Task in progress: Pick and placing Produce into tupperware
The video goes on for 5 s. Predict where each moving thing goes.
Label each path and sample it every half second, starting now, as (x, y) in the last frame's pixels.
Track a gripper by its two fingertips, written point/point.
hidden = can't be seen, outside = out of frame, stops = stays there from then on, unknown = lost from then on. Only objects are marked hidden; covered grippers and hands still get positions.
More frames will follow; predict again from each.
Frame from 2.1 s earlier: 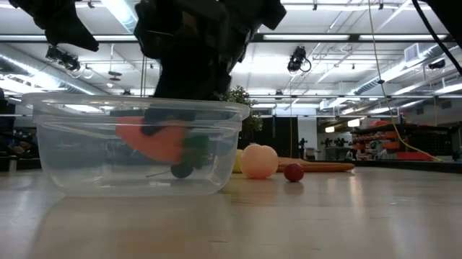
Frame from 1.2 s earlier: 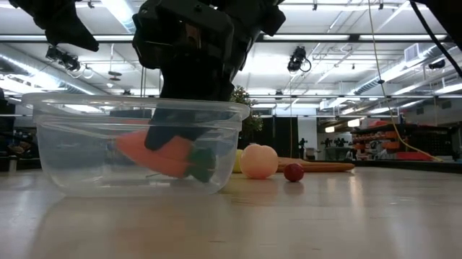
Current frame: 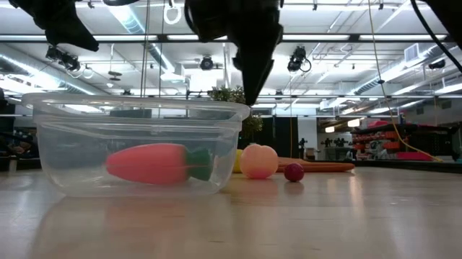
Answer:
red toy cherry: (294, 172) (294, 172) (294, 172) (294, 172) (294, 172) (292, 172) (288, 172) (287, 172) (287, 172) (287, 163) (273, 121)
toy peach: (258, 161) (258, 161) (258, 161) (258, 161) (258, 161) (258, 161) (258, 161) (258, 161) (258, 161) (256, 161) (248, 160)
robot's left gripper: (98, 51)/(98, 47) (109, 40)/(110, 36) (142, 39)/(143, 35) (178, 43)/(178, 38) (187, 45)/(188, 40) (185, 48)/(187, 43) (185, 49)/(186, 44) stops
robot's right gripper: (248, 97)/(249, 105) (292, 90)/(303, 98) (308, 101)/(323, 110) (328, 100)/(343, 106) (301, 133)/(318, 143) (286, 150)/(306, 162) (276, 174)/(297, 183) (272, 171)/(292, 181) (277, 173)/(288, 178) (279, 172)/(287, 176) (284, 112)/(291, 118)

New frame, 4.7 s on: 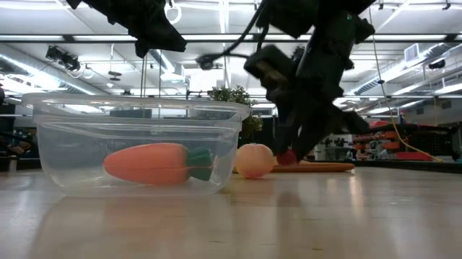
red toy cherry: (287, 157) (264, 97) (250, 61) hidden hidden hidden hidden hidden hidden hidden hidden
toy peach: (255, 160) (243, 160) (235, 160) stops
robot's left gripper: (184, 49)/(186, 45) (178, 43)/(179, 38) (159, 28)/(160, 23) (142, 24)/(143, 18) (120, 10)/(120, 4) (116, 4)/outside stops
robot's right gripper: (277, 157)/(285, 161) (287, 86)/(294, 93) (217, 47)/(222, 57) (147, 15)/(152, 25) (159, 92)/(165, 99) (166, 120)/(171, 125) (168, 115)/(171, 120) (166, 144)/(168, 146) (180, 147)/(181, 149) stops

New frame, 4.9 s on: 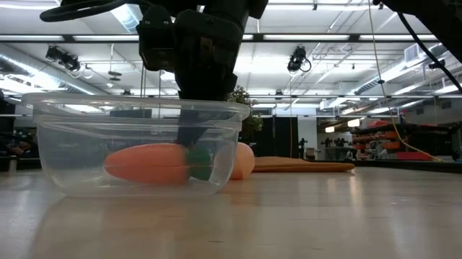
robot's left gripper: (115, 6)/(115, 0) (115, 6)/(115, 0) (115, 6)/(115, 0) (115, 6)/(115, 0) (115, 6)/(115, 0) (114, 9)/(115, 3) (127, 19)/(128, 14) (190, 11)/(191, 6) (227, 65)/(230, 62) (227, 110)/(235, 105) (224, 140)/(234, 140)
robot's right gripper: (181, 147)/(182, 150) (177, 147)/(179, 149) (182, 158)/(183, 160) (182, 157)/(184, 160) (175, 114)/(178, 121) (243, 84)/(246, 88) (323, 83)/(331, 87) (350, 64)/(356, 69) (354, 53)/(358, 58) stops

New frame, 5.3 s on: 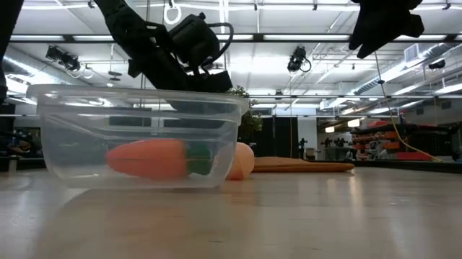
orange toy carrot: (159, 159) (163, 161) (167, 163) stops
robot's left gripper: (226, 146)/(234, 150) (225, 149)/(235, 150) (232, 127)/(245, 122) (236, 135)/(251, 127) (251, 131)/(265, 125) (239, 135)/(253, 131) (236, 136)/(251, 132) (233, 137)/(248, 133) (224, 147)/(237, 145) (227, 149)/(241, 147) (229, 159)/(243, 158)

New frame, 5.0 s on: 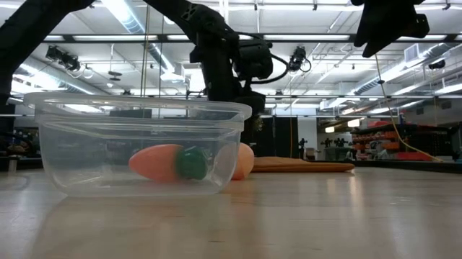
yellow toy lemon: hidden hidden hidden hidden (244, 131) (231, 101) (214, 79) (190, 78) (159, 102) (128, 126) (106, 145)
robot's left gripper: (229, 159)/(243, 158) (232, 162)/(246, 161) (235, 162)/(246, 161) (236, 158)/(248, 156) (240, 137)/(250, 131) (229, 110)/(236, 101) (210, 83)/(215, 70) (181, 93)/(185, 85) (154, 106)/(158, 98) (130, 131)/(134, 122) (119, 153)/(119, 148)
robot's right gripper: (356, 48)/(362, 56) (355, 47)/(361, 55) (355, 48)/(361, 55) (355, 48)/(361, 56) (357, 47)/(363, 55) (372, 39)/(377, 46) (377, 40)/(382, 47) (386, 34)/(389, 42) (390, 31)/(392, 40) stops

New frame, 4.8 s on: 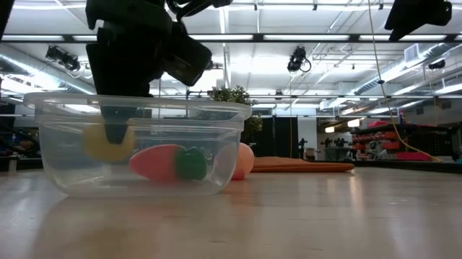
yellow toy lemon: (109, 141) (103, 150) (97, 159) stops
robot's left gripper: (117, 147)/(117, 141) (127, 153)/(124, 147) (138, 130)/(133, 118) (202, 90)/(209, 80) (233, 104)/(252, 100) (233, 115)/(251, 108) (221, 133)/(237, 124) (211, 139)/(226, 132) (216, 147)/(229, 142) (219, 150)/(233, 145) (221, 158)/(240, 151)
robot's right gripper: (388, 30)/(390, 39) (388, 30)/(391, 39) (388, 30)/(391, 39) (388, 30)/(391, 39) (385, 30)/(388, 38) (383, 30)/(387, 39) (379, 30)/(383, 38) stops

